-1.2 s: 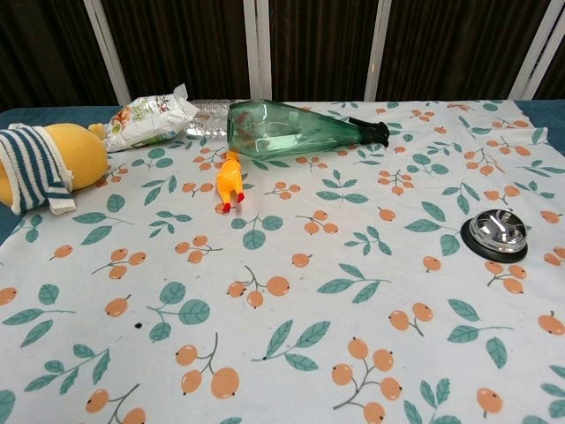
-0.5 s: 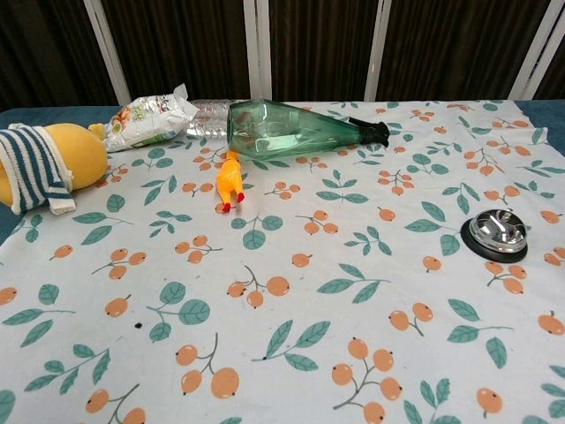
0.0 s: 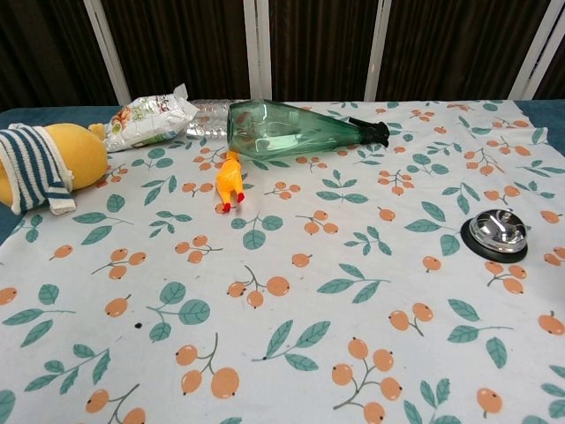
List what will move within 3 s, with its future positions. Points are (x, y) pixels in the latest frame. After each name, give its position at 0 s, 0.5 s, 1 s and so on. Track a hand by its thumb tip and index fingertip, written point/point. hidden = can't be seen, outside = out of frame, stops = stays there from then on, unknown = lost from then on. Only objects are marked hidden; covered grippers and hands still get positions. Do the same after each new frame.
five-fingered robot hand: outside (563, 173)/(492, 138) (486, 184)/(431, 156) (484, 202)/(434, 175) (483, 217)/(435, 192) (486, 203)/(434, 174) outside

